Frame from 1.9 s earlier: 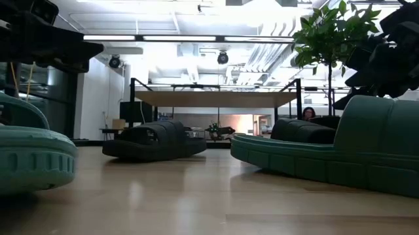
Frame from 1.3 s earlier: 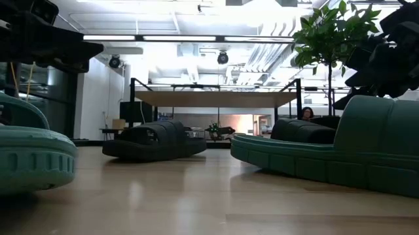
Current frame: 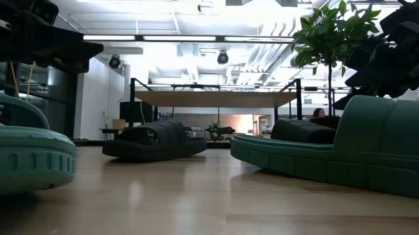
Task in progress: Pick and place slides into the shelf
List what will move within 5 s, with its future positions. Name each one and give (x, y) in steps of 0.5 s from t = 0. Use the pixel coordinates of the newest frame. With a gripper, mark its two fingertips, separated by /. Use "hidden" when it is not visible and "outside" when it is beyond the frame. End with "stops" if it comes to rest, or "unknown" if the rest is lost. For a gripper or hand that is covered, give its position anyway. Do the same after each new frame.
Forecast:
robot's left gripper: (102, 48)/(85, 40) (102, 48)/(85, 40) (102, 48)/(85, 40) (102, 48)/(85, 40) (102, 50)/(86, 39) (105, 34)/(91, 22) (106, 21)/(96, 6) (112, 20)/(107, 4) (119, 20)/(116, 5) (120, 37)/(120, 25) (120, 41)/(120, 29)
robot's right gripper: (344, 86)/(333, 107) (344, 86)/(333, 107) (340, 94)/(326, 105) (339, 92)/(323, 100) (337, 90)/(323, 101) (329, 92)/(320, 103) (325, 79)/(316, 93) (318, 51)/(312, 62) (315, 23)/(310, 31) (309, 32)/(306, 27) (319, 49)/(315, 36)

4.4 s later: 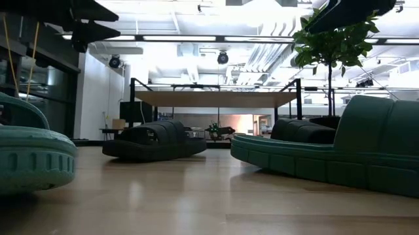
robot's left gripper: (121, 35)/(120, 22) (120, 40)/(120, 28) (120, 43)/(120, 31) stops
robot's right gripper: (309, 32)/(305, 30) (317, 42)/(313, 30) (333, 82)/(324, 65) (345, 113)/(334, 93) (348, 136)/(337, 113) (336, 139)/(329, 116) (326, 141)/(320, 119) (322, 148)/(318, 127) (320, 146)/(317, 127) (318, 136)/(318, 135) (317, 134)/(317, 134)

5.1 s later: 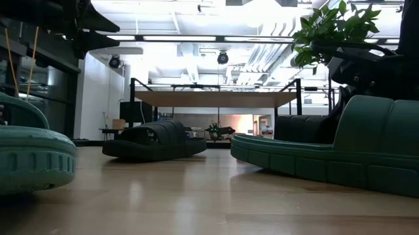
black slide sandal: (312, 136) (292, 112) (283, 80) (280, 59) (279, 47) (276, 36) (273, 31) (269, 45) (268, 48) (267, 57) (262, 68)
robot's right gripper: (316, 133)/(316, 133) (300, 104)/(300, 104) (287, 70)/(287, 70) (288, 49)/(288, 49) (289, 40)/(289, 40) (294, 23)/(294, 23) (285, 24)/(285, 24) (281, 39)/(281, 39) (281, 42)/(281, 42) (281, 53)/(281, 53) (272, 65)/(272, 65)

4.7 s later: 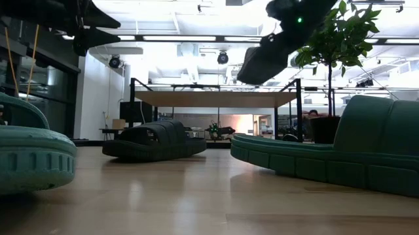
black slide sandal: (264, 63) (261, 71) (266, 74) (269, 77) (270, 79) (272, 82) stops
robot's right gripper: (276, 58)/(276, 58) (273, 66)/(273, 66) (278, 69)/(278, 69) (282, 71)/(282, 71) (283, 78)/(284, 77) (281, 80)/(286, 77) (280, 82)/(286, 77) (276, 83)/(284, 78) (286, 86)/(294, 80) (283, 86)/(290, 81) (283, 86)/(290, 81)

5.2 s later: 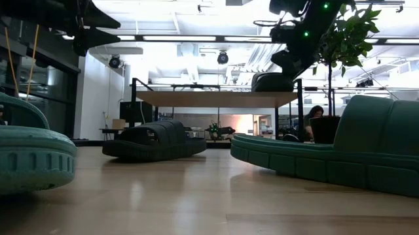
robot's left gripper: (120, 40)/(122, 29) (120, 40)/(122, 29) (121, 40)/(121, 28) (118, 25)/(110, 10) (109, 25)/(95, 7) (106, 18)/outside (107, 14)/outside (121, 50)/(106, 36) (130, 50)/(112, 44) (139, 62)/(125, 72) (140, 83)/(125, 97)
robot's right gripper: (282, 85)/(290, 80) (282, 64)/(289, 62) (268, 51)/(274, 53) (265, 48)/(271, 52) (263, 47)/(269, 50) (257, 49)/(263, 54) (232, 55)/(236, 62) stops

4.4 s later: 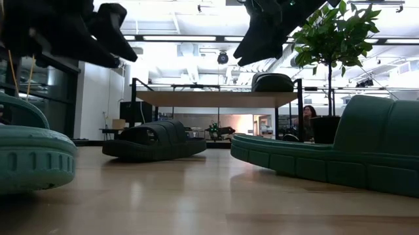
black slide sandal: (155, 142) (155, 142) (155, 142) (155, 142) (155, 142) (155, 142) (158, 142) (160, 142) (163, 142) (164, 142) (165, 139)
robot's left gripper: (136, 61)/(121, 69) (141, 78)/(126, 92) (138, 97)/(121, 111) (140, 103)/(125, 119) (143, 109)/(128, 124) (143, 110)/(127, 124) (146, 119)/(132, 137) (157, 129)/(146, 147) (160, 123)/(151, 141) (159, 126)/(154, 136) (156, 130)/(156, 130)

